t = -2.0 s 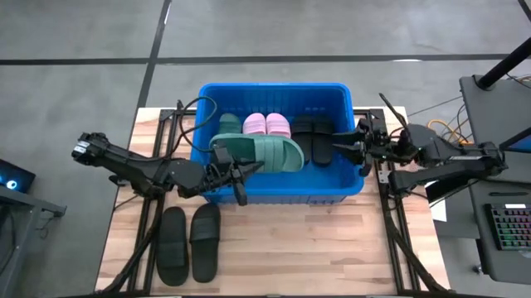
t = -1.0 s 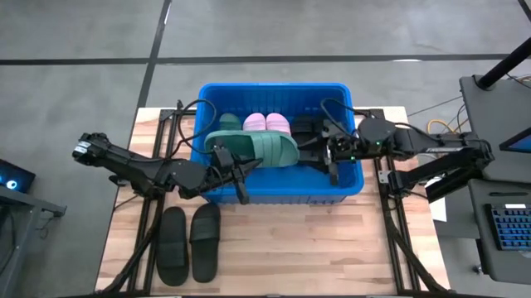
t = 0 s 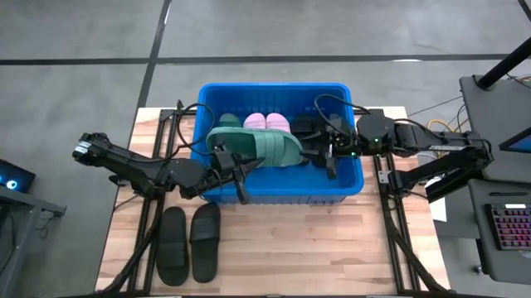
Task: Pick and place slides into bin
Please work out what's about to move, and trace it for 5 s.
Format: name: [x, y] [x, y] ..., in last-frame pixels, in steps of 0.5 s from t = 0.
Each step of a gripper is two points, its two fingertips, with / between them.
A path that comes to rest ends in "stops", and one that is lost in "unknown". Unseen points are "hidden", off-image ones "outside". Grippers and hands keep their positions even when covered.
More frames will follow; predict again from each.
green slide sandal: [255, 147] [257, 142] [258, 143] [260, 143] [267, 144] [273, 144] [277, 149] [280, 157] [283, 163] stops
robot's left gripper: [261, 156]/[261, 156] [262, 152]/[262, 152] [263, 152]/[263, 152] [264, 153]/[264, 153] [263, 151]/[266, 158] [254, 140]/[261, 156] [240, 129]/[249, 146] [258, 139]/[263, 152] [275, 153]/[275, 162] [283, 158]/[283, 166] [290, 163]/[289, 169]
robot's right gripper: [299, 152]/[301, 141] [299, 148]/[300, 137] [297, 145]/[298, 136] [298, 142]/[298, 141] [299, 143]/[299, 142] [309, 139]/[309, 138] [320, 142]/[320, 141] [321, 141]/[321, 140] [314, 148]/[314, 148] stops

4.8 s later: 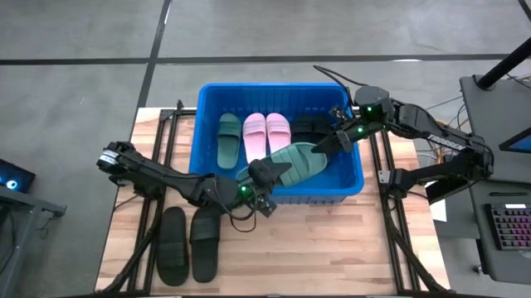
green slide sandal: [281, 166] [283, 165] [280, 156] [262, 133] [247, 127] [231, 124] [227, 126] [228, 130] [227, 132] stops
robot's left gripper: [289, 163]/[288, 169] [289, 161]/[289, 162] [283, 151]/[283, 151] [257, 122]/[257, 122] [244, 106]/[244, 106] [222, 107]/[222, 107] [223, 110]/[223, 110] [225, 119]/[225, 119] [225, 118]/[225, 118] [224, 119]/[224, 119] [226, 122]/[226, 123]
robot's right gripper: [312, 151]/[312, 151] [312, 151]/[312, 150] [310, 142]/[310, 140] [311, 130]/[309, 127] [315, 130]/[313, 126] [314, 127]/[313, 122] stops

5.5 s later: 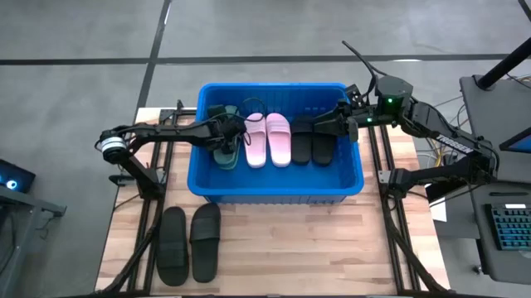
robot's left gripper: [227, 122]/[230, 128] [227, 118]/[230, 128] [222, 120]/[226, 131] [219, 122]/[223, 133] [223, 121]/[230, 133] [222, 163]/[221, 168] [191, 211]/[194, 214] [180, 231]/[182, 240] [171, 237]/[173, 248] [175, 238]/[175, 249] [175, 247]/[174, 258]

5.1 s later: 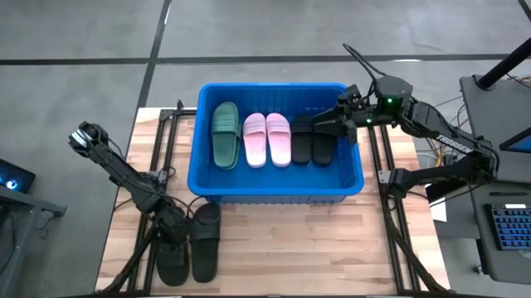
large black slide sandal: [173, 246] [172, 247] [165, 257] [179, 234] [211, 185] [224, 166] [233, 154] [241, 142] [246, 145] [246, 161] [246, 180]
robot's left gripper: [173, 248]/[172, 258] [170, 253]/[170, 256] [157, 268]/[157, 268] [176, 255]/[176, 255] [209, 196]/[209, 196] [225, 165]/[225, 165] [229, 145]/[229, 145] [238, 145]/[238, 145] [242, 147]/[242, 147] [241, 160]/[241, 160] [239, 177]/[239, 177]
robot's right gripper: [314, 126]/[313, 119] [314, 126]/[313, 119] [313, 125]/[313, 119] [313, 123]/[313, 117] [313, 120]/[314, 114] [326, 109]/[326, 101] [334, 129]/[333, 111] [306, 125]/[307, 114] [289, 126]/[291, 115] [281, 148]/[278, 132] [278, 170]/[272, 157]

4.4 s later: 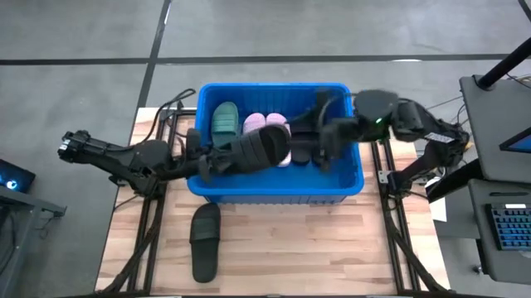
large black slide sandal: [246, 154] [246, 179] [246, 180] [245, 180] [247, 181] [253, 184] [256, 184] [260, 186] [261, 189] stops
robot's left gripper: [241, 152]/[241, 152] [239, 174]/[239, 174] [240, 177]/[240, 177] [241, 174]/[241, 174] [241, 173]/[241, 173] [250, 178]/[250, 178] [254, 179]/[254, 179] [256, 184]/[256, 184] [252, 191]/[252, 191] [254, 191]/[254, 191] [255, 187]/[255, 187]
robot's right gripper: [286, 144]/[284, 126] [278, 161]/[273, 147] [275, 182]/[268, 171] [284, 192]/[275, 180] [279, 194]/[270, 184] [281, 191]/[272, 181] [280, 191]/[271, 182] [280, 192]/[271, 183] [279, 187]/[270, 178] [277, 195]/[270, 188] [275, 197]/[271, 194]

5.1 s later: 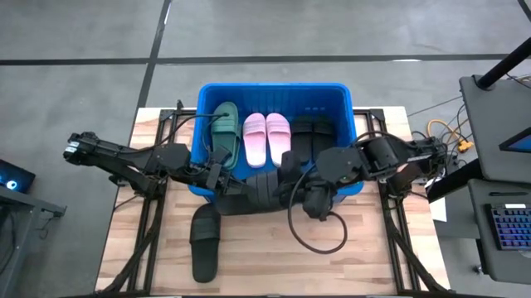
large black slide sandal: [260, 193] [258, 190] [255, 182] [258, 173] [264, 169] [269, 158] [269, 132] [262, 125] [256, 118] [255, 127] [256, 140]
robot's left gripper: [255, 187]/[255, 187] [255, 185]/[255, 185] [258, 176]/[256, 176] [256, 164]/[253, 166] [250, 147]/[246, 152] [215, 109]/[214, 118] [213, 102]/[217, 109] [184, 84]/[193, 90] [144, 71]/[153, 76] [133, 71]/[142, 76] [126, 72]/[135, 73]
robot's right gripper: [273, 199]/[270, 195] [268, 195]/[268, 195] [268, 181]/[268, 181] [274, 174]/[274, 174] [288, 167]/[288, 167] [299, 150]/[299, 150] [301, 122]/[301, 122] [295, 100]/[295, 100] [283, 99]/[283, 99] [266, 120]/[266, 120] [263, 132]/[263, 132]

